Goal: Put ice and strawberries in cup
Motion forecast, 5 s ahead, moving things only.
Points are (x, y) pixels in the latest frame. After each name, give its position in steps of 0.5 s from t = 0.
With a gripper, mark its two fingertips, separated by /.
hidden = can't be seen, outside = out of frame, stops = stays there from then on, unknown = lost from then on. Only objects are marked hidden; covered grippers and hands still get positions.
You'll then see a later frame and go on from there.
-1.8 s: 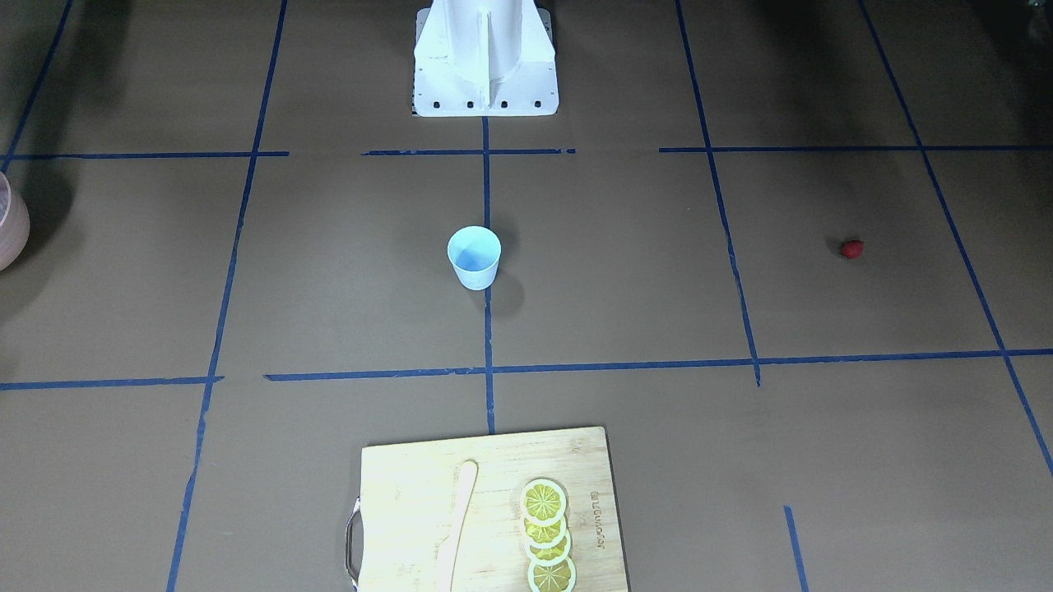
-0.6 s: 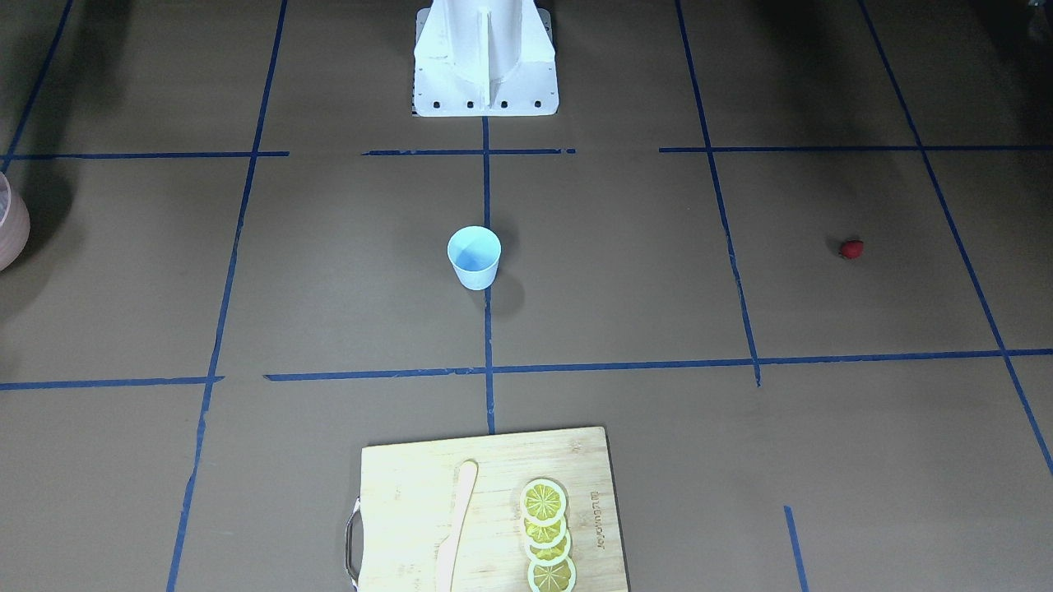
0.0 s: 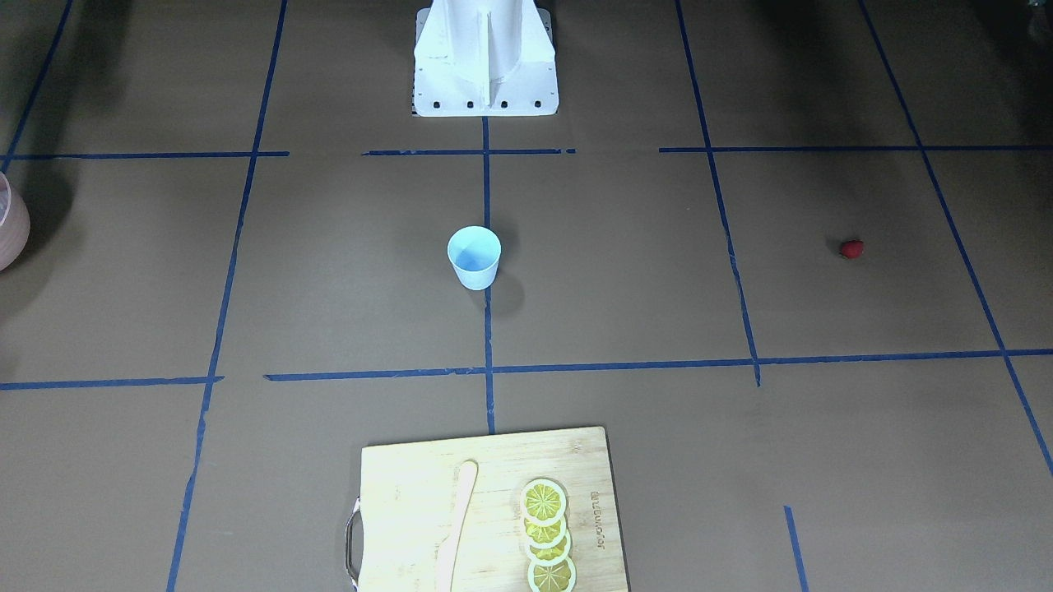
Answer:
clear ice cube: hidden hidden hidden hidden hidden hidden (191, 221) (360, 215) (446, 223) (468, 241) (475, 252)
robot's right gripper: outside outside outside outside outside (17, 221)/outside (245, 207)/(227, 211) (401, 198)/(385, 201) (470, 218)/(456, 220) (485, 229)/(471, 231) (488, 231)/(473, 233)

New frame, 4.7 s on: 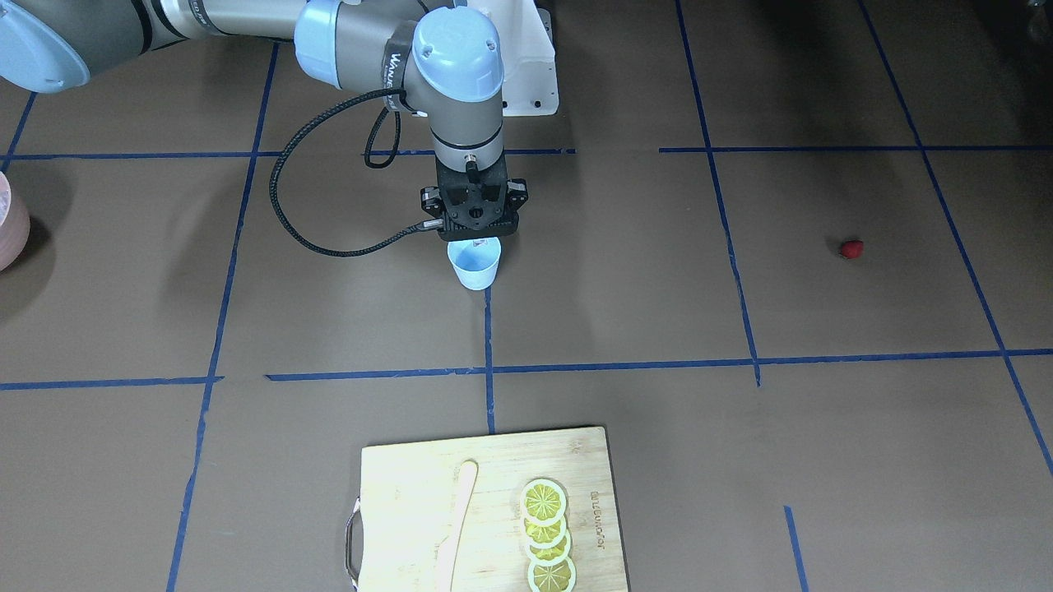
robot's right gripper: (487, 230)/(472, 232) (490, 231)/(472, 233) (502, 227)/(460, 233) (466, 226)/(399, 235) (342, 236)/(268, 243) (209, 219)/(128, 234) (82, 208)/outside (11, 183)/outside outside outside outside

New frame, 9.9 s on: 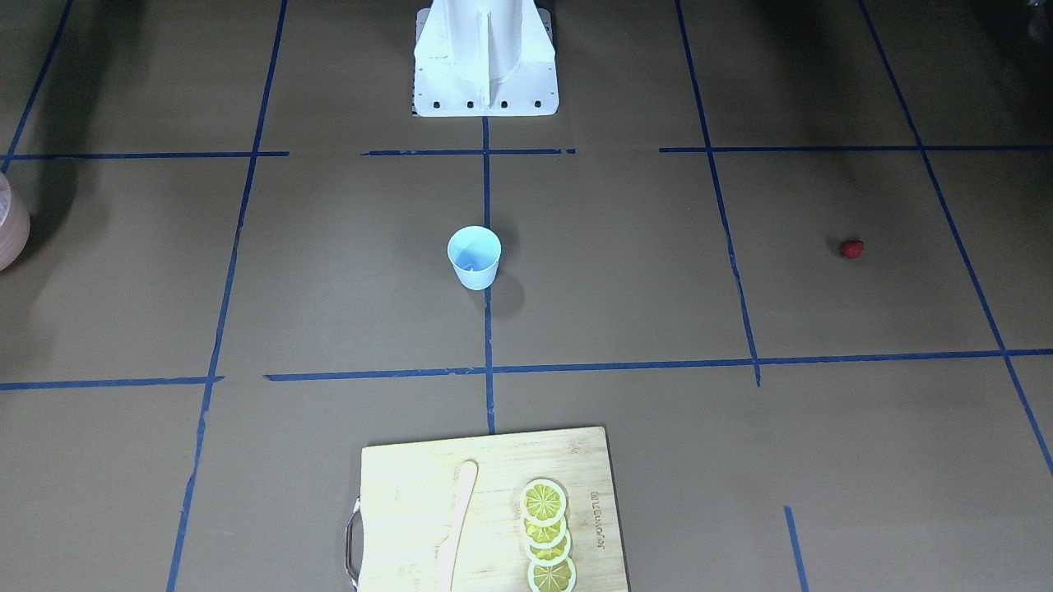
robot's right gripper: outside outside (28, 201)/(10, 209) (219, 216)/(201, 222) (374, 226)/(357, 229) (469, 239)/(454, 241) (486, 239)/(472, 241) (485, 239)/(470, 242) (504, 232)/(448, 240) (453, 230)/(385, 237) (299, 242)/(223, 247)

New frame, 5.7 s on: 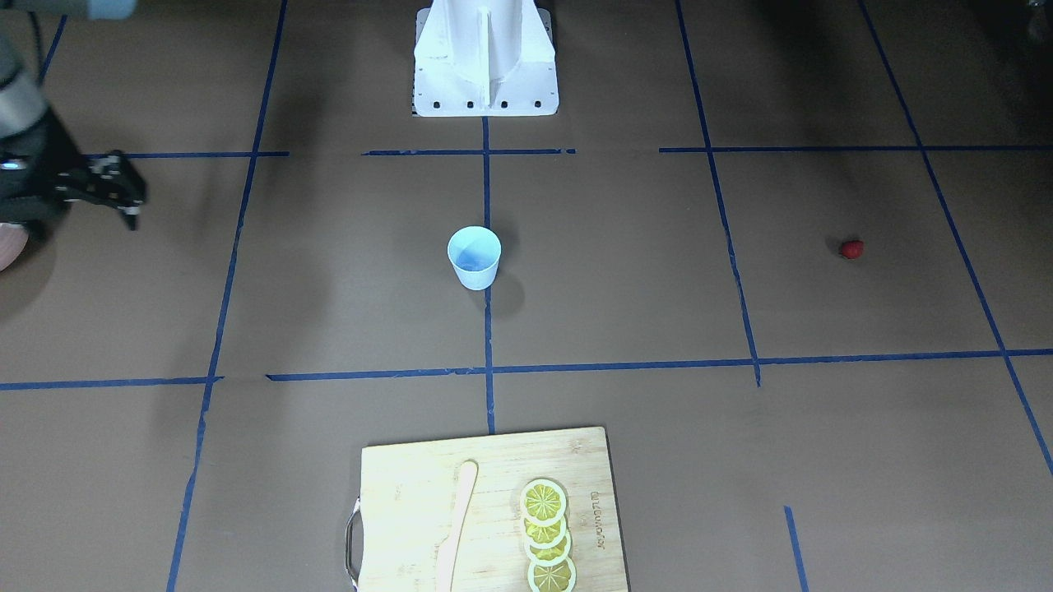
robot's right gripper: (60, 216)/outside outside outside outside outside outside outside outside outside stops

